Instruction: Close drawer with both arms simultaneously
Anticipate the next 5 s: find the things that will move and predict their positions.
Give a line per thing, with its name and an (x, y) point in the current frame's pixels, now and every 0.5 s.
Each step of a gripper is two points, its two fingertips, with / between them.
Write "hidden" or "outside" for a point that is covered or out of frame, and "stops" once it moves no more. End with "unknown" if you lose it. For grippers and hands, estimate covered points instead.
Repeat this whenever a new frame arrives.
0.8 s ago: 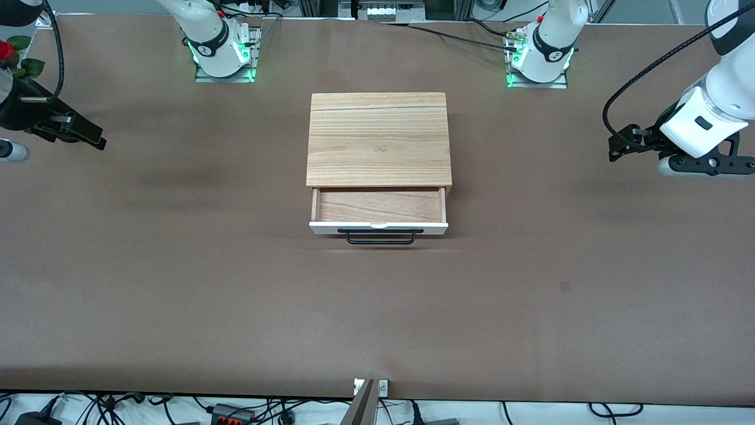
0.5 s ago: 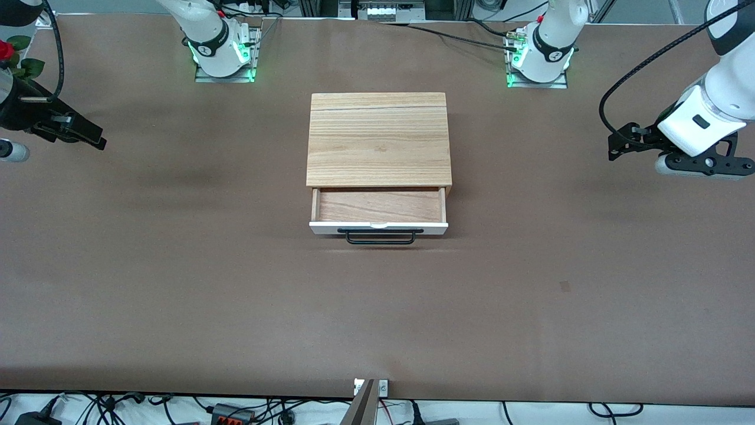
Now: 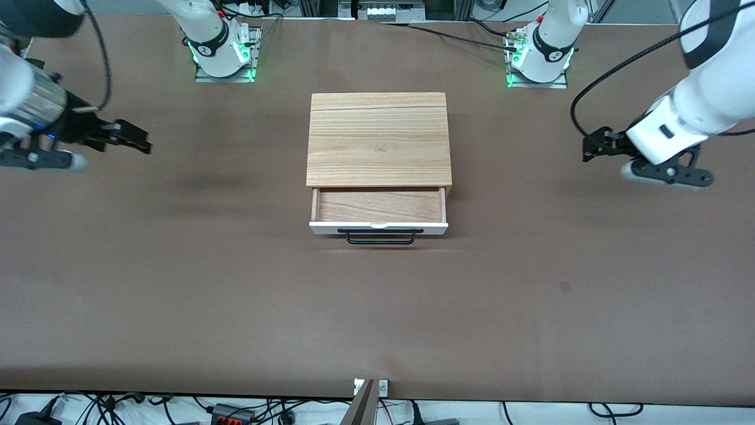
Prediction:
white-fronted wooden drawer: (379, 190) (379, 190) (379, 190) (379, 190) (379, 189) (379, 184) (379, 177) (379, 166) (379, 158) stops
robot's left gripper: (583, 159)/(626, 167) (527, 194)/(566, 202) (468, 229)/(502, 238) (448, 241)/(480, 250) (436, 234)/(468, 243) (434, 225)/(465, 234) (434, 218)/(465, 228) (432, 206)/(463, 216) (429, 198)/(459, 208) stops
robot's right gripper: (112, 150)/(153, 151) (205, 223)/(239, 221) (276, 268)/(309, 265) (311, 250)/(343, 246) (308, 243)/(340, 239) (309, 240)/(340, 236) (307, 228)/(339, 224) (306, 215)/(337, 211) (304, 206)/(335, 202) stops

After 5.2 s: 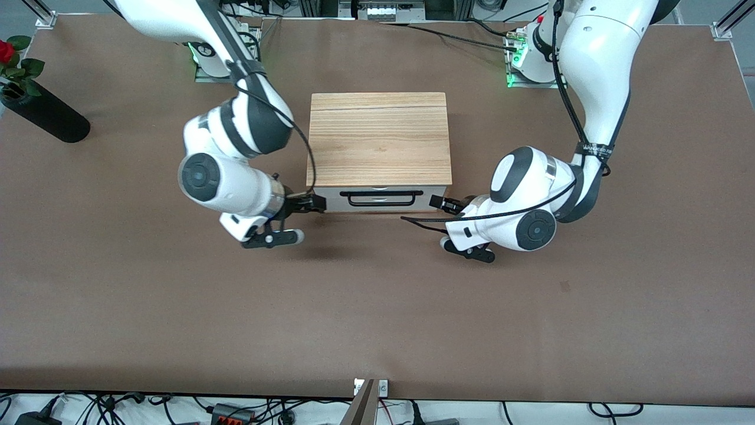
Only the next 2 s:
robot's left gripper: (434, 202)/(464, 211) (460, 227)/(492, 235) (505, 228)/(540, 234) (569, 211)/(610, 216) (610, 173)/(658, 176)
robot's right gripper: (286, 213)/(319, 209) (216, 222)/(255, 221) (116, 173)/(161, 172) (67, 145)/(113, 145) (57, 134)/(104, 134)

